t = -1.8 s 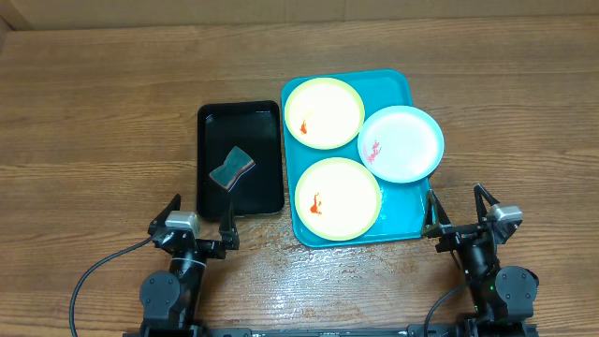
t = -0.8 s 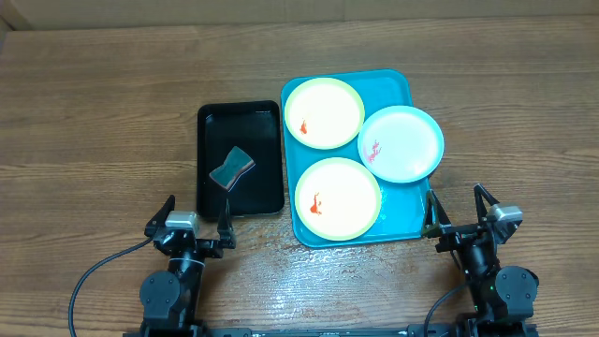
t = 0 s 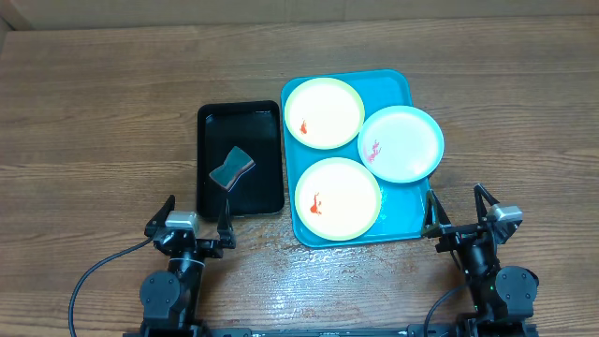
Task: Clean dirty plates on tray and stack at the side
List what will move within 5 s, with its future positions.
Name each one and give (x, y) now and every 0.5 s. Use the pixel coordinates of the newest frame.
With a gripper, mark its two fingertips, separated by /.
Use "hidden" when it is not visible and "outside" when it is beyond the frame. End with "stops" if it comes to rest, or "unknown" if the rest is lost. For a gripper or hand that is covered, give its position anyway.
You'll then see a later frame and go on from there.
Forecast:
yellow plate: (338, 198) (338, 198) (338, 198) (338, 198) (338, 198) (338, 197) (339, 192) (340, 187) stops
light blue plate: (401, 144) (401, 144) (401, 144) (401, 144) (401, 144) (401, 143) (404, 139) (406, 135) stops
robot's left gripper: (174, 198)/(223, 199) (173, 198)/(223, 199) (176, 188)/(226, 193) (173, 163)/(224, 155) (191, 142)/(239, 131) (184, 146)/(232, 137) (196, 148)/(232, 142) (220, 161)/(241, 160) (232, 172)/(232, 172) (241, 173)/(241, 173) (223, 166)/(249, 166)
robot's right gripper: (429, 192)/(475, 187) (429, 192)/(475, 187) (424, 193)/(471, 180) (431, 128)/(479, 129) (379, 158)/(413, 161) (372, 200)/(388, 201) (380, 191)/(381, 191) stops

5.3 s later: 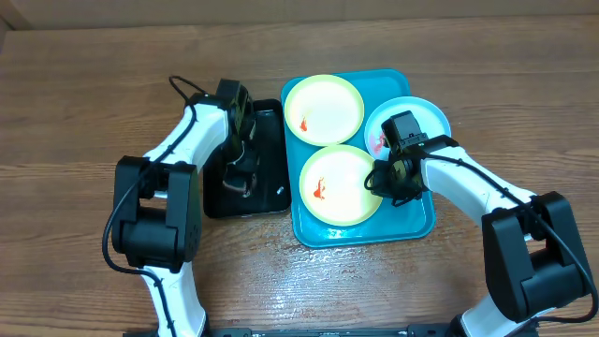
green and pink sponge: (241, 176) (241, 177) (239, 178) (238, 179) (250, 164) (285, 157) (315, 176) (321, 188) (321, 188) (324, 186) (330, 188)
robot's left gripper: (234, 177)/(245, 178) (240, 163)/(240, 163) (233, 167)/(250, 167) (238, 187)/(238, 187) (249, 145)/(249, 145) (276, 150)/(276, 150) (331, 164)/(331, 164) (308, 189)/(308, 189) (344, 189)/(345, 189) (309, 191)/(309, 191) (340, 182)/(340, 182)

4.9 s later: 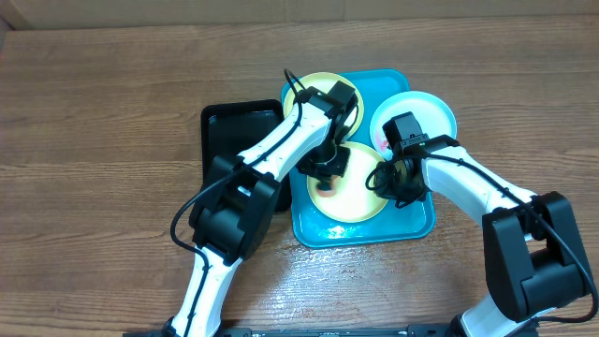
green and pink sponge: (326, 184) (347, 201) (331, 193) (277, 173) (261, 174) (255, 180) (251, 185) stops
yellow plate: (348, 182) (348, 182) (347, 182) (347, 183) (348, 183) (349, 183) (350, 183) (350, 183) (350, 183) (349, 164) (288, 133)
robot's left gripper: (328, 181)/(328, 181) (345, 202)/(345, 202) (318, 195)/(318, 195) (279, 163)/(279, 163) (245, 186)/(246, 186) (212, 179)/(246, 166) (197, 158)/(240, 143) stops
robot's right gripper: (385, 193)/(390, 193) (385, 193)/(390, 193) (385, 193)/(389, 193) (385, 193)/(389, 194) (391, 195)/(393, 195) (376, 151)/(377, 150) (393, 162)/(406, 165) (381, 186)/(394, 187) (388, 184)/(390, 184) (390, 164)/(390, 164) (326, 118)/(326, 118)

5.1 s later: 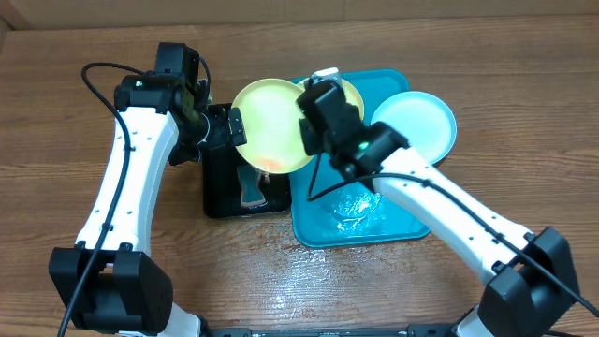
yellow plate: (275, 126) (271, 119) (267, 120) (261, 123) (258, 120) (257, 115) (256, 111) (277, 110) (343, 120) (430, 148) (496, 170)
robot's right gripper: (321, 118)/(321, 118) (318, 114)/(318, 114) (316, 114)/(316, 114) (305, 120)/(305, 120) (309, 116)/(309, 115) (306, 109)/(306, 109) (304, 107)/(304, 107) (320, 119)/(320, 119) (417, 102)/(417, 102) (553, 174)/(553, 174) (508, 199)/(511, 204)

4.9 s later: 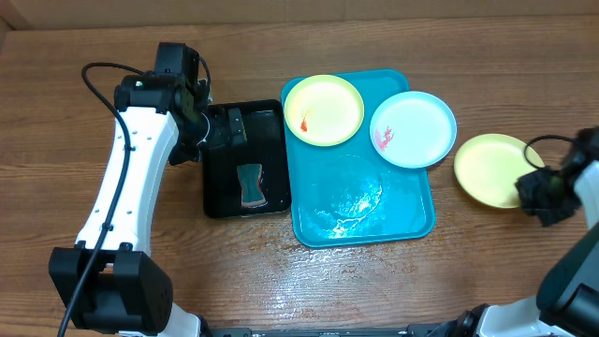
green and pink sponge: (251, 185) (251, 185) (246, 185) (237, 184) (232, 183) stops
yellow plate: (499, 170) (487, 168) stops
light blue plate: (413, 129) (413, 129) (410, 131) (405, 135) (402, 137) (401, 137) (401, 137) (399, 138) (379, 157) (355, 179) (350, 183)
teal tray: (357, 157) (357, 157) (352, 157) (344, 155) stops
black tray: (245, 159) (245, 159) (241, 158) (234, 157) stops
robot's left gripper: (197, 153)/(242, 139) (197, 153)/(242, 139) (197, 153)/(242, 139) (197, 153)/(242, 139) (197, 153)/(242, 139) (199, 152)/(243, 137) (204, 152)/(248, 136) (204, 152)/(248, 136) (205, 152)/(248, 136) (209, 151)/(247, 137) (222, 166)/(247, 163)
robot's right gripper: (519, 206)/(519, 206) (480, 193)/(492, 206) (423, 185)/(444, 192) (397, 205)/(410, 207) (398, 194)/(416, 198) (429, 114)/(455, 122) (434, 131)/(447, 134) (439, 141)/(439, 141) (415, 166)/(415, 166) (389, 181)/(395, 181) (388, 173)/(400, 173)

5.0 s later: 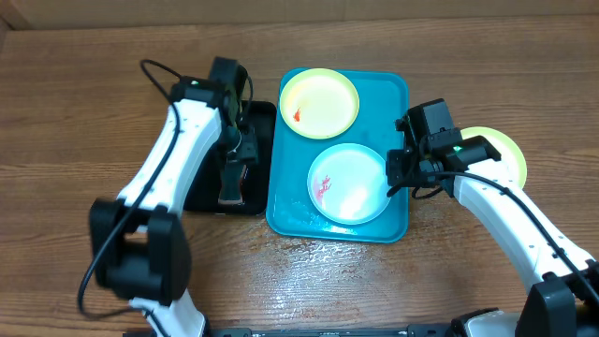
green and pink sponge: (232, 183) (233, 185) (230, 182) (226, 167) (227, 156) (291, 151) (316, 182) (314, 185) (344, 183) (361, 181) (323, 185)
robot's left gripper: (222, 166)/(247, 163) (228, 186)/(233, 185) (228, 178)/(229, 178) (221, 150)/(221, 150) (224, 149)/(225, 149) (291, 136)/(292, 136) (319, 184)/(319, 184) (305, 178)/(305, 178) (352, 176)/(352, 176) (370, 177)/(370, 177) (324, 186)/(324, 186)
robot's right gripper: (388, 173)/(400, 173) (396, 184)/(409, 186) (409, 173)/(428, 176) (395, 174)/(413, 177) (378, 190)/(385, 190) stops

